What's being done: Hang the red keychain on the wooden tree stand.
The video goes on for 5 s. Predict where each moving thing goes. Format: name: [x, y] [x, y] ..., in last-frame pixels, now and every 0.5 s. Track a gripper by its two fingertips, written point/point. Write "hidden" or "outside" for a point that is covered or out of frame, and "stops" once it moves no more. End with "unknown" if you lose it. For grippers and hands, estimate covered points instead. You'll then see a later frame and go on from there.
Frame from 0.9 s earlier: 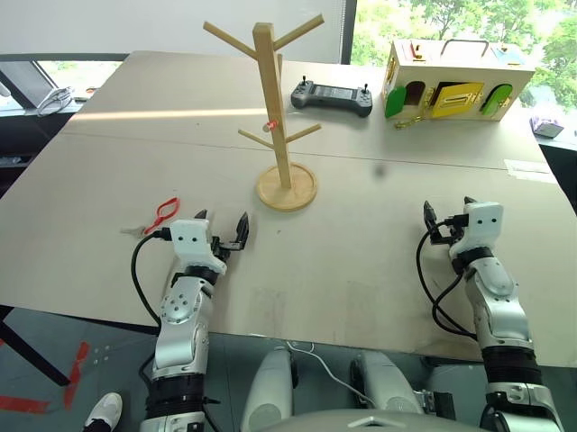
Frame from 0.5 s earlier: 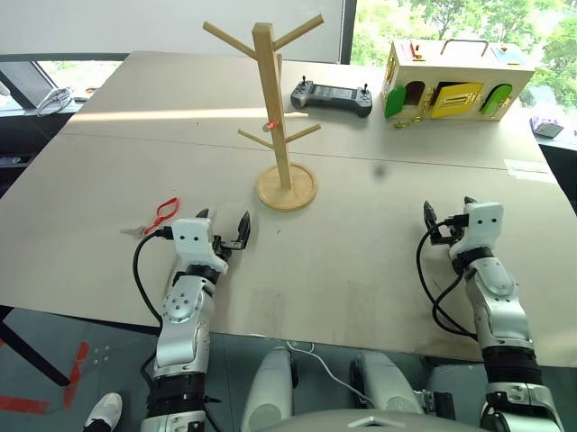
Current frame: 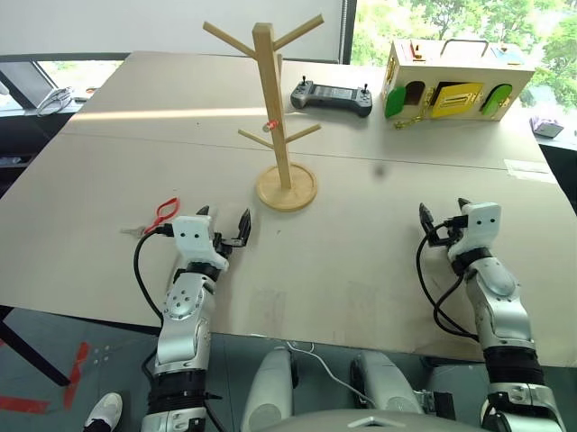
red-handled scissors: [154, 219] [154, 219] [154, 219] [154, 219] [162, 220] [205, 183] [247, 146] [266, 144] [276, 153] [274, 159] [269, 140]
left gripper: [208, 205]/[248, 209] [179, 204]/[221, 211] [140, 220]/[181, 225] [148, 213]/[186, 220] [166, 218]/[171, 220] [205, 183]/[211, 186] [243, 149]/[251, 151] [261, 147]/[268, 150] [273, 155]/[280, 158] [270, 162]/[276, 166] [263, 145]/[270, 148]
right gripper: [421, 203]/[459, 198] [375, 300]/[384, 253] [372, 287]/[380, 242] [369, 275]/[380, 232] [370, 268]/[383, 226] [415, 233]/[430, 190] [461, 198]/[477, 154] [482, 182]/[499, 136] [486, 183]/[502, 137] [487, 186]/[503, 139] [485, 187]/[502, 141]

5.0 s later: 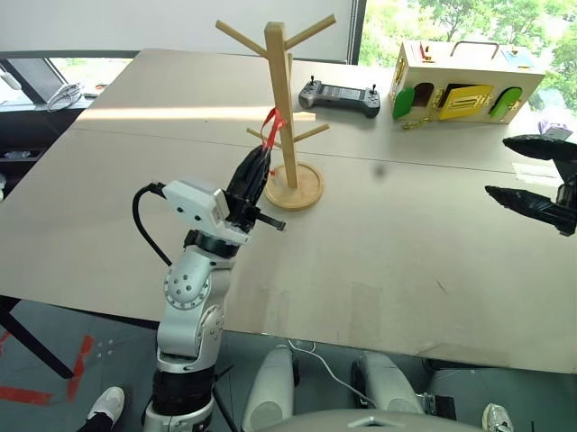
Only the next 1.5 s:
left gripper: [263, 145]/[270, 148] [261, 147]/[269, 150] [271, 150]/[277, 153] [277, 140]/[283, 144]

